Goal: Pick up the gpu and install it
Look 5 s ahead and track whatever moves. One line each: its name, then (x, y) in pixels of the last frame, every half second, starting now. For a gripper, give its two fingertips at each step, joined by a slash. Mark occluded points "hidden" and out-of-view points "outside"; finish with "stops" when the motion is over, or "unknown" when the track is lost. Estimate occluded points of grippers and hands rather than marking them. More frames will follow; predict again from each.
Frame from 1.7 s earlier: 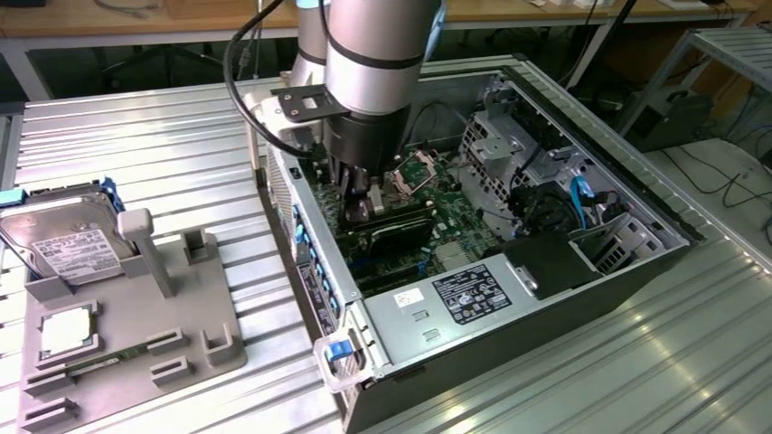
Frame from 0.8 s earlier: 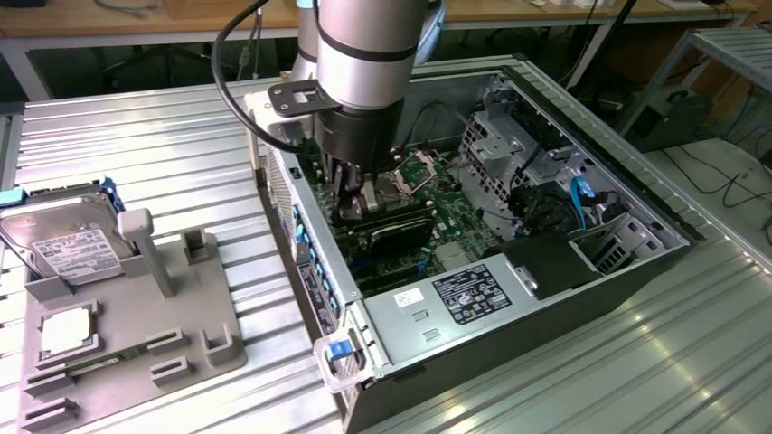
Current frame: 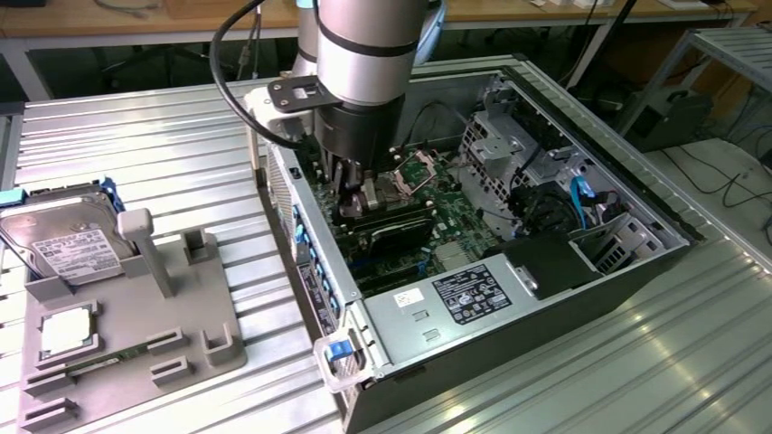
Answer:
gripper: (342, 218)/(343, 219) (342, 218)/(342, 219) (336, 220)/(337, 220) (334, 221)/(334, 222) stops

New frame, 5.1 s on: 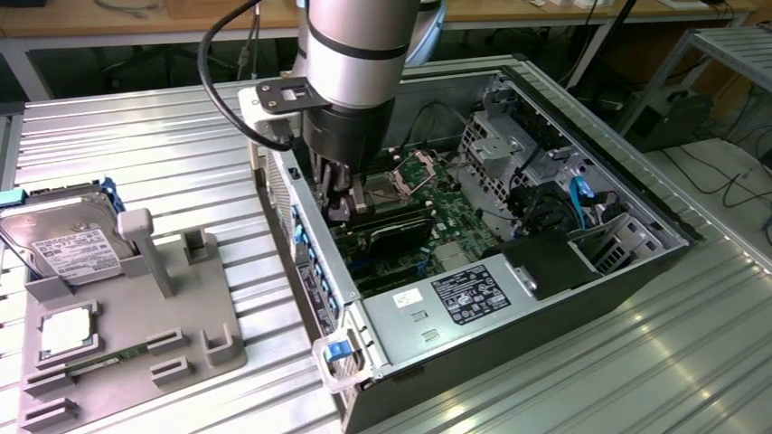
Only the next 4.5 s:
gripper: (331, 222)/(331, 223) (331, 217)/(332, 217) (331, 217)/(331, 218) (326, 219)/(326, 219) (326, 221)/(326, 222) (326, 225)/(326, 225) (328, 220)/(328, 220) (335, 218)/(335, 218) (342, 217)/(342, 218) (355, 217)/(355, 218)

